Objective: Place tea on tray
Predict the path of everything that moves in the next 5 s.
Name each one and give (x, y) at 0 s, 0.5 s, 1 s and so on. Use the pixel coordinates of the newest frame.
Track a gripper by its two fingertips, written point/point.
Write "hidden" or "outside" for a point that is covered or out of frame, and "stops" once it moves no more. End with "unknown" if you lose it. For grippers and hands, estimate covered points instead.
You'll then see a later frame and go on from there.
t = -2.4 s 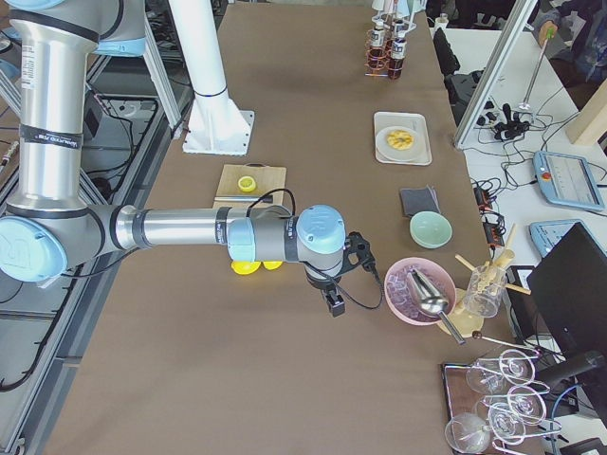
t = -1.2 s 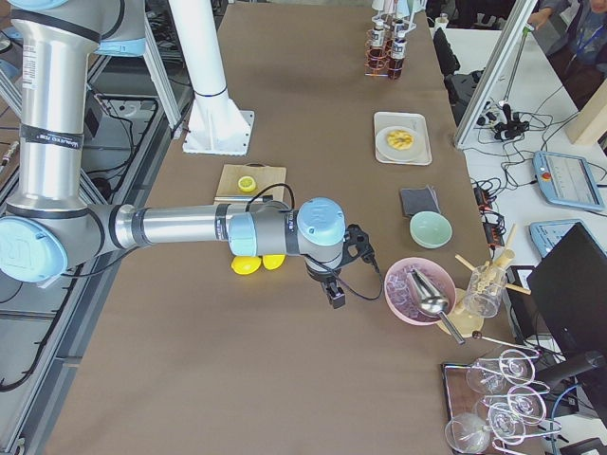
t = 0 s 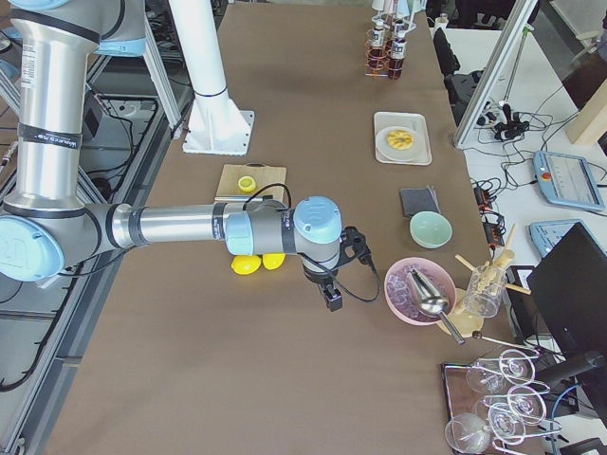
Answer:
tea bottle with white cap: (377, 46) (377, 46) (377, 46) (377, 46) (377, 46) (378, 37) (381, 25) (366, 38) (349, 54) (332, 70) (320, 92)
robot's left gripper: outside outside outside/(349, 6) (377, 11)/(373, 20) (379, 23)/(375, 31) (377, 29)/(375, 33) (383, 11)/(382, 14) outside outside/(358, 1) (335, 45)/(335, 49) (315, 84)/(315, 89)
robot's right gripper: (315, 274)/(331, 304) (313, 274)/(329, 304) (311, 275)/(326, 305) (309, 276)/(324, 306) (309, 277)/(324, 307) (305, 277)/(320, 307) (302, 275)/(317, 305) (301, 275)/(317, 305) (301, 276)/(316, 306) (303, 274)/(318, 303) (305, 271)/(320, 301)

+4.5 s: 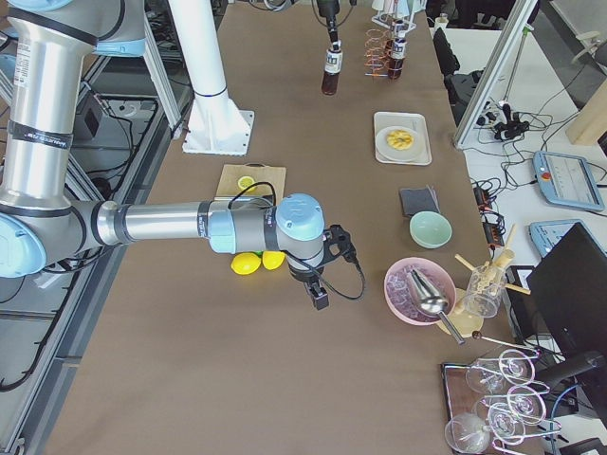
tea bottle with white cap: (331, 70) (320, 93) (309, 116) (306, 118) (305, 118) (305, 118) (305, 118) (305, 118) (305, 118) (305, 118) (309, 115)
robot's left gripper: (334, 47)/(335, 51) (315, 85)/(315, 90) (309, 98)/(309, 103) (308, 90)/(309, 101) (320, 64)/(319, 75) (338, 33)/(333, 44) (352, 14)/(346, 25) stops
robot's right gripper: (303, 274)/(318, 303) (305, 271)/(320, 301) (304, 270)/(319, 300) (314, 248)/(330, 276) (325, 171)/(335, 198) (318, 112)/(321, 136) (297, 85)/(296, 106) (288, 85)/(287, 100) (301, 88)/(300, 101) (304, 92)/(304, 103) (307, 94)/(307, 100)

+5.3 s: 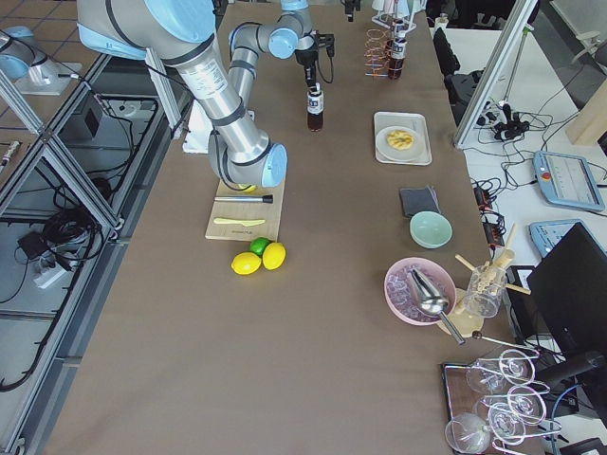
tea bottle with white cap: (315, 109) (351, 101) (372, 100) (387, 103) (401, 106) stops
robot's left gripper: (355, 15)/(348, 25) (354, 18)/(347, 27) (351, 14)/(345, 23) (351, 13)/(344, 22) (351, 11)/(345, 21) outside/(342, 4) outside outside outside outside outside
robot's right gripper: (315, 86)/(315, 92) (350, 74)/(350, 79) (390, 76)/(390, 81) (406, 83)/(406, 88) (410, 73)/(410, 84) (409, 76)/(410, 93) (385, 130)/(392, 149) (372, 210)/(387, 234) (351, 277)/(367, 308) (350, 284)/(366, 316) (351, 282)/(367, 314)

